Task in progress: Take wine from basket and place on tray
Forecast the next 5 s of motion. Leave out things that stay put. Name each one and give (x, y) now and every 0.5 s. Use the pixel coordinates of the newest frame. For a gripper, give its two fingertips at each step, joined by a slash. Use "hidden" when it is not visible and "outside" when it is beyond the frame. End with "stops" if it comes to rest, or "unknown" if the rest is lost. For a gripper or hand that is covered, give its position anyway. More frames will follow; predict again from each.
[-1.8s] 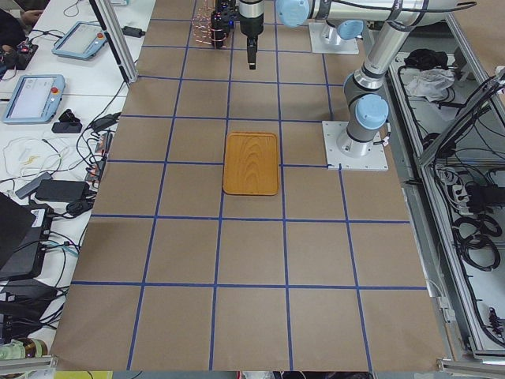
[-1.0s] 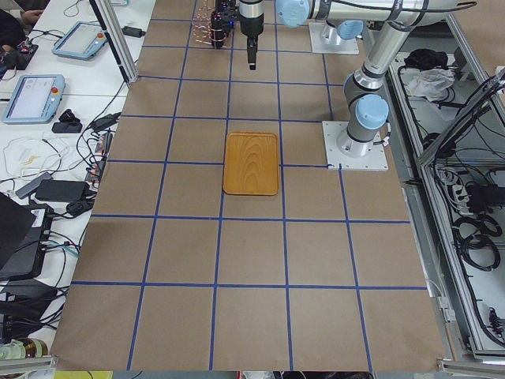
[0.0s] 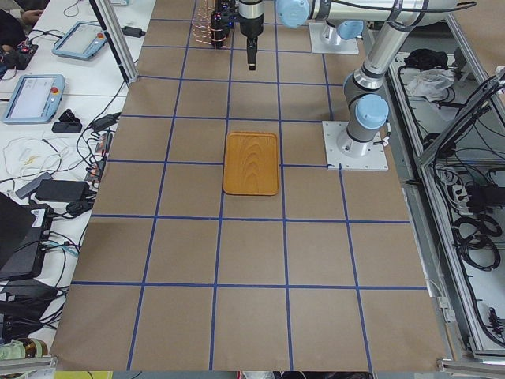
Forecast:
robot's right gripper: outside outside outside outside outside outside stops

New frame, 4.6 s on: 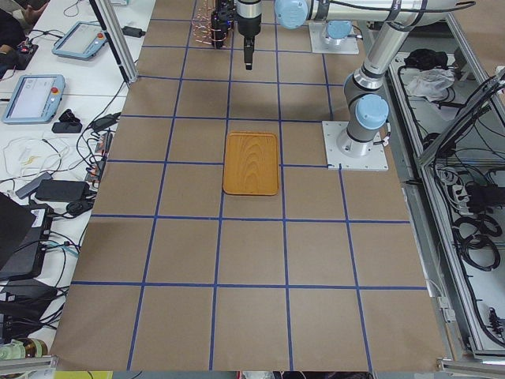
robot's right gripper: (225, 2)/outside outside outside outside outside (255, 38)/(257, 34) (254, 53)/(256, 48) (256, 61)/(258, 56) (255, 62)/(259, 54) (244, 37)/(249, 29) outside

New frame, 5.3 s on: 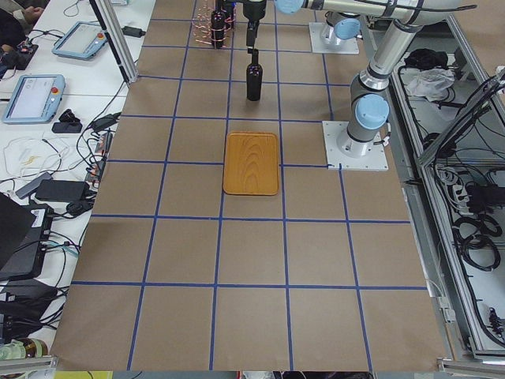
dark wine bottle: (254, 78) (254, 78) (254, 78) (254, 78) (254, 78) (254, 78) (254, 78) (247, 83) (240, 89) (236, 100) (240, 118)
robot's left gripper: (250, 55)/(253, 40) (252, 50)/(257, 37) (250, 58)/(256, 44) (252, 65)/(257, 52) (253, 67)/(258, 54) (253, 65)/(256, 58) (253, 64)/(255, 58) (252, 64)/(254, 59) (240, 65)/(242, 60) (231, 86)/(233, 80) (235, 110)/(237, 104)

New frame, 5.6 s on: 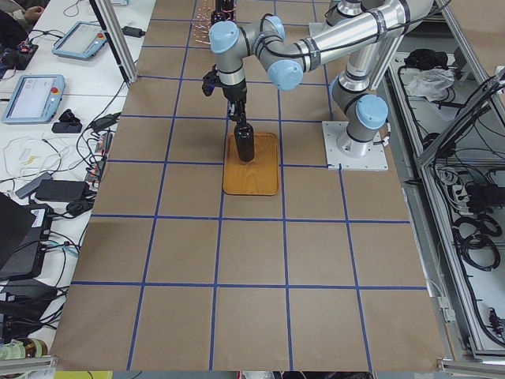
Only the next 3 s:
robot's left gripper: (241, 124)/(243, 117) (241, 127)/(243, 120) (241, 128)/(243, 121) (239, 129)/(244, 112) (238, 106)/(240, 89) (241, 68)/(243, 53) (247, 55)/(249, 40)

